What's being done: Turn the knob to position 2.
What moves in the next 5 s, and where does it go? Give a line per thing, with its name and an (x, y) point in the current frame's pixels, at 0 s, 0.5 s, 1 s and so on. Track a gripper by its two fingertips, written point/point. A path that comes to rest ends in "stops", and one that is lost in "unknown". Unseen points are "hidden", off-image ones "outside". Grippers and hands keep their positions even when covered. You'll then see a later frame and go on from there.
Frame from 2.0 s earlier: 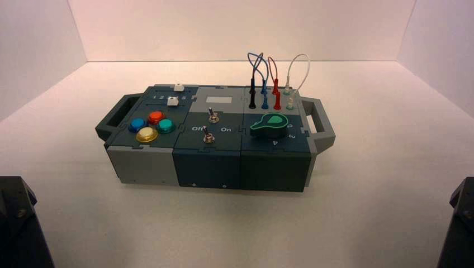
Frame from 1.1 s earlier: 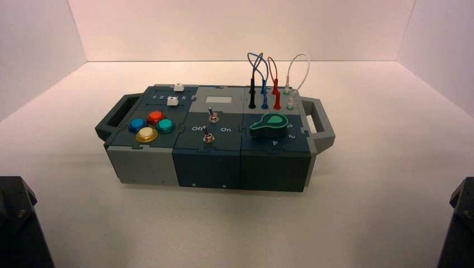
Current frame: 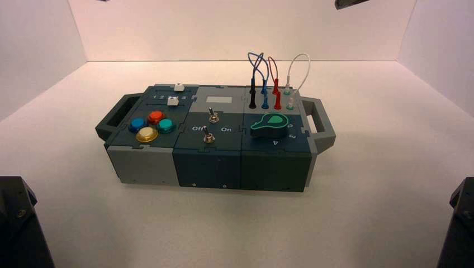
left gripper: (104, 1)/(107, 1) (141, 33)/(144, 30) (173, 59)/(177, 57) (206, 93)/(210, 91) (239, 127)/(243, 126) (254, 136)/(257, 135) (256, 138)/(260, 137) (253, 138)/(257, 138) (255, 138)/(259, 137) (248, 132)/(252, 131) (249, 127)/(253, 126)
right gripper: (335, 7)/(338, 9) (339, 15)/(341, 17) (346, 38)/(349, 41) (347, 47)/(350, 49) (348, 55)/(351, 58) (348, 55)/(351, 58) (349, 50)/(352, 53) stops

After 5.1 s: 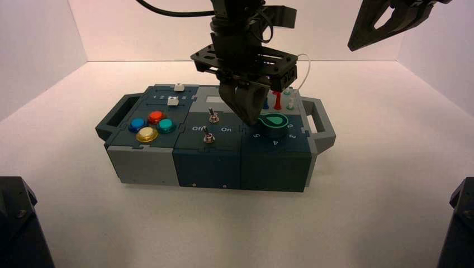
left gripper: (250, 126)/(253, 125) (250, 121)/(254, 120) (249, 114)/(253, 113) (247, 110)/(250, 110) (241, 112)/(244, 111) (244, 115)/(248, 114) (251, 117)/(255, 116) (255, 121)/(258, 120) (257, 120)/(261, 119) (262, 116)/(266, 115) (266, 114)/(270, 113)

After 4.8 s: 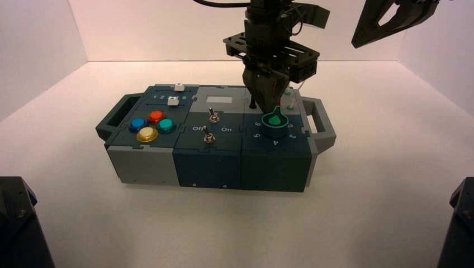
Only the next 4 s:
left gripper: (265, 114)/(269, 113) (267, 114)/(271, 113) (269, 113)/(273, 113) (272, 114)/(275, 113) (274, 115)/(278, 114) (275, 115)/(279, 114) (277, 115)/(280, 114) (281, 116)/(284, 115) (274, 113)/(278, 112)

